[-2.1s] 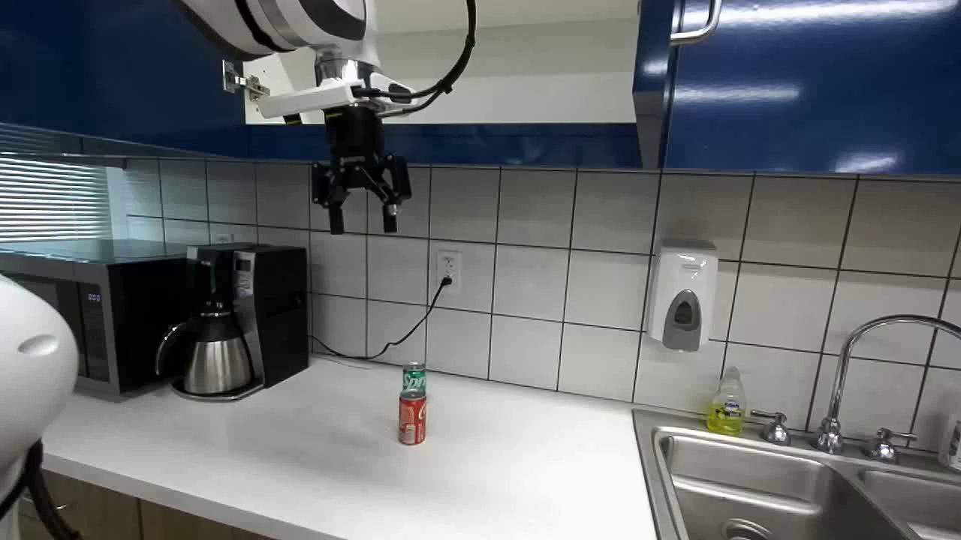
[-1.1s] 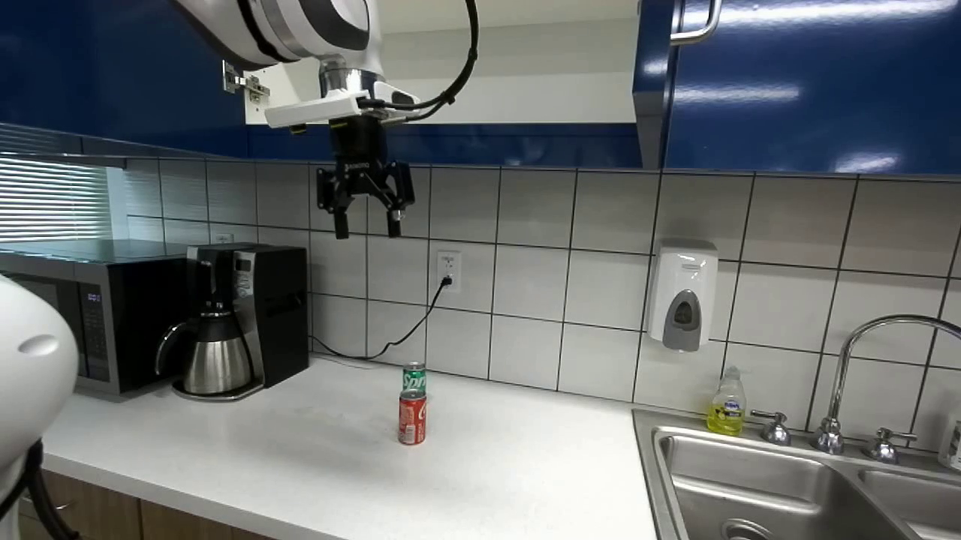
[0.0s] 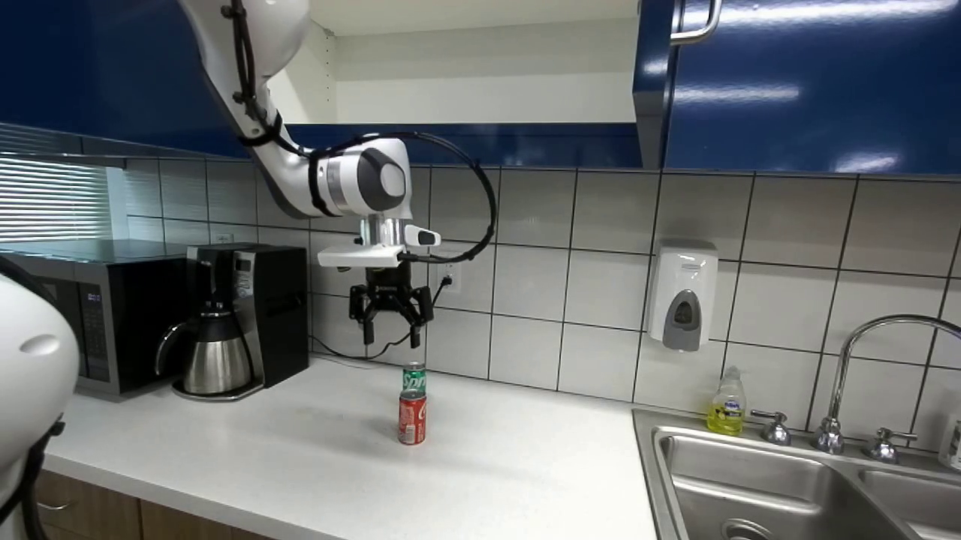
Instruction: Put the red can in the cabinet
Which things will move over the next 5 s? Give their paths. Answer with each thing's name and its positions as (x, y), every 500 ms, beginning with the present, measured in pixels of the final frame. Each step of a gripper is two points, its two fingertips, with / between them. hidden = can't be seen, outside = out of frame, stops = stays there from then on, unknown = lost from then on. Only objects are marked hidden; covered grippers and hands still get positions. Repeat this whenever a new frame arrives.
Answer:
red soda can: (411, 418) (411, 418) (411, 418) (411, 418) (411, 418) (412, 418) (414, 417) (416, 416) (415, 388) (412, 350) (396, 306)
gripper: (415, 347)/(371, 345) (419, 384)/(377, 382) (416, 407)/(375, 406) (419, 418)/(379, 417) (424, 417)/(386, 415) (427, 414)/(391, 412) (427, 414)/(403, 413) (430, 414)/(406, 412) (430, 387)/(407, 386) (428, 348)/(404, 348) (412, 312)/(386, 313)

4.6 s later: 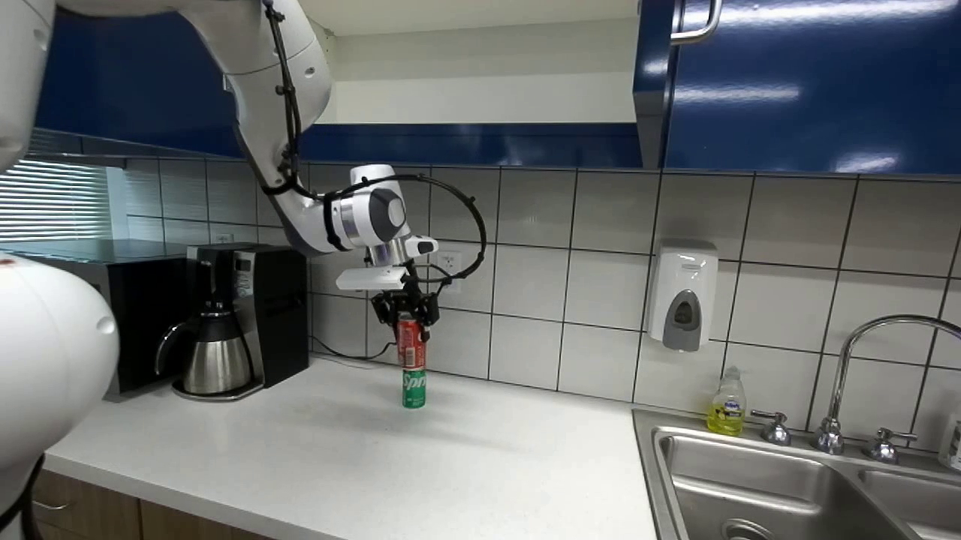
red soda can: (411, 342) (392, 296) (372, 251) (360, 206) (364, 163) (367, 119) (371, 89) (377, 80) (386, 87) (396, 95) (401, 97)
gripper: (426, 341)/(402, 341) (408, 304)/(382, 305) (388, 252)/(361, 254) (376, 205)/(348, 208) (380, 146)/(352, 151) (387, 106)/(360, 112) (389, 87)/(363, 92) (394, 80)/(370, 84) (402, 86)/(379, 90) (412, 95)/(390, 99) (420, 96)/(389, 101)

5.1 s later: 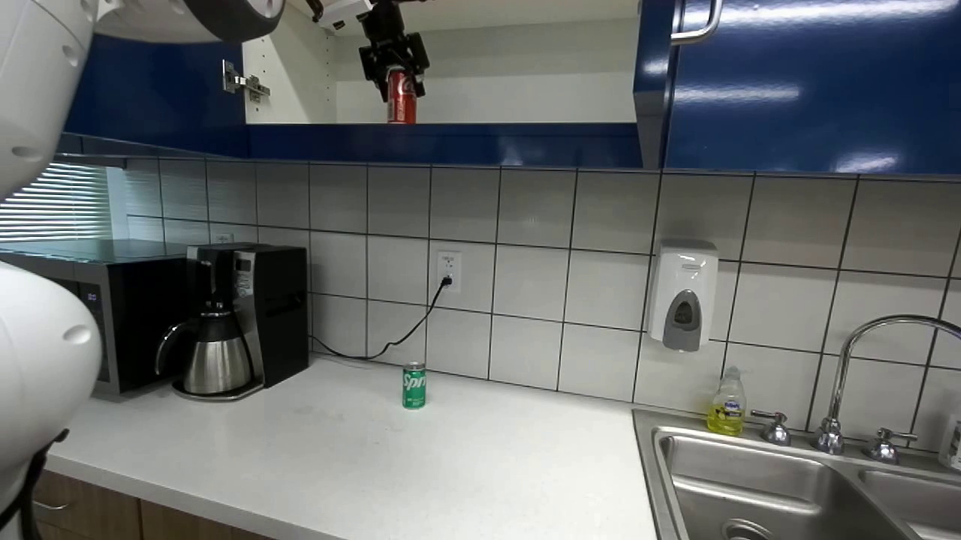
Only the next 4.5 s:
gripper: (421, 96)/(390, 102) (422, 88)/(390, 94) (421, 84)/(389, 90) (420, 78)/(388, 85) (418, 71)/(385, 78) (411, 64)/(376, 71) (397, 59)/(359, 66) (390, 91)/(350, 98) (379, 155)/(337, 160) (374, 195)/(331, 200)

